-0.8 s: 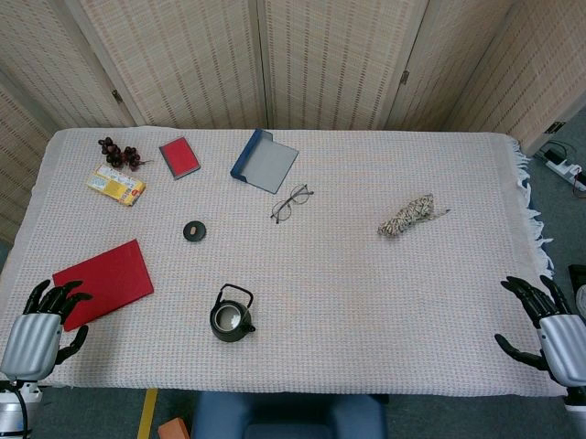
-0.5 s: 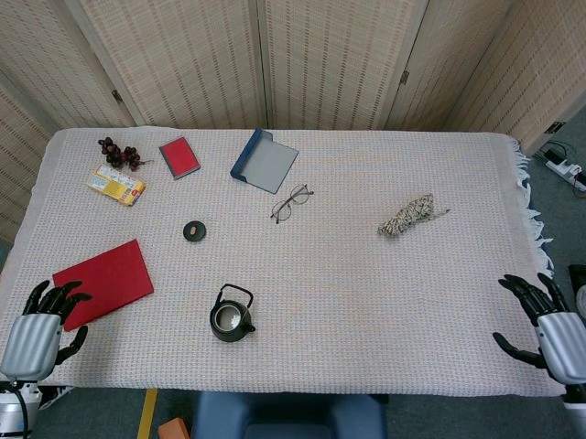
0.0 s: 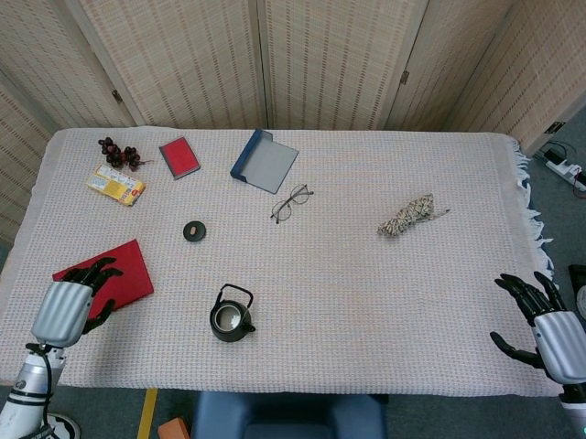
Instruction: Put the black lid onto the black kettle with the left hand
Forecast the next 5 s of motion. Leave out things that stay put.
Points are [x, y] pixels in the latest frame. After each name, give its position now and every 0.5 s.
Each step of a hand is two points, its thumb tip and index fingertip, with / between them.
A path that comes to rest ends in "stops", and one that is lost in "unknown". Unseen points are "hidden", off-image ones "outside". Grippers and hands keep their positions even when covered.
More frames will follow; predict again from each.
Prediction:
black round lid: [194, 231] [194, 231] [194, 231] [194, 231] [194, 231] [194, 231] [192, 230] [192, 233] [203, 261] [219, 302] [229, 318]
left robot hand: [113, 300]/[123, 273] [158, 270]/[174, 239] [188, 249]/[204, 222] [190, 246]/[203, 227] [191, 246]/[202, 228] [192, 244]/[203, 228] [190, 240]/[200, 227] [190, 244]/[201, 229] [198, 272]/[212, 256] [212, 312]/[231, 297] [220, 328]/[243, 315]
right robot hand: [491, 333]/[494, 280] [493, 333]/[497, 280] [495, 333]/[500, 280] [498, 333]/[503, 279] [500, 333]/[506, 280] [502, 334]/[509, 281] [504, 335]/[511, 282] [500, 335]/[506, 282] [493, 333]/[497, 281] stops

